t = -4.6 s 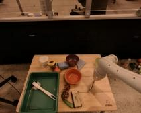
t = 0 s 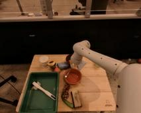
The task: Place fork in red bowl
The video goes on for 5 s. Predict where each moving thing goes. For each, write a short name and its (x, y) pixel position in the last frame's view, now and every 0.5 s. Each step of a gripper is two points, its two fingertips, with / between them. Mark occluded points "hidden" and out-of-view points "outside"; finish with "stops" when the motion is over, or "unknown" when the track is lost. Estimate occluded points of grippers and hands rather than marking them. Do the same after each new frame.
metal fork: (70, 71) (69, 72) (67, 72) (68, 72) (69, 73) (70, 75) (70, 75) (71, 76) (71, 76) (71, 76) (69, 79)
robot's right gripper: (73, 68)/(71, 66) (71, 69)/(70, 68) (68, 69)/(68, 69) (69, 69)/(69, 69) (71, 70)/(70, 70) (71, 72)/(71, 71) (72, 73)/(72, 72) (73, 73)/(72, 72) (75, 76)/(71, 71) (78, 78)/(68, 68) (78, 78)/(68, 67)

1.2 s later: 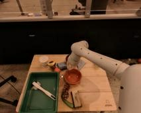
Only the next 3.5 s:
metal fork: (67, 71) (68, 72) (69, 74) (70, 75) (70, 76) (71, 76) (71, 76) (70, 78)
robot's right gripper: (69, 69)/(68, 68) (71, 70)/(70, 69) (71, 71)/(71, 71) (72, 72)/(71, 72) (73, 73)/(72, 72) (73, 73)/(72, 72) (76, 77)/(70, 70) (78, 78)/(68, 68)

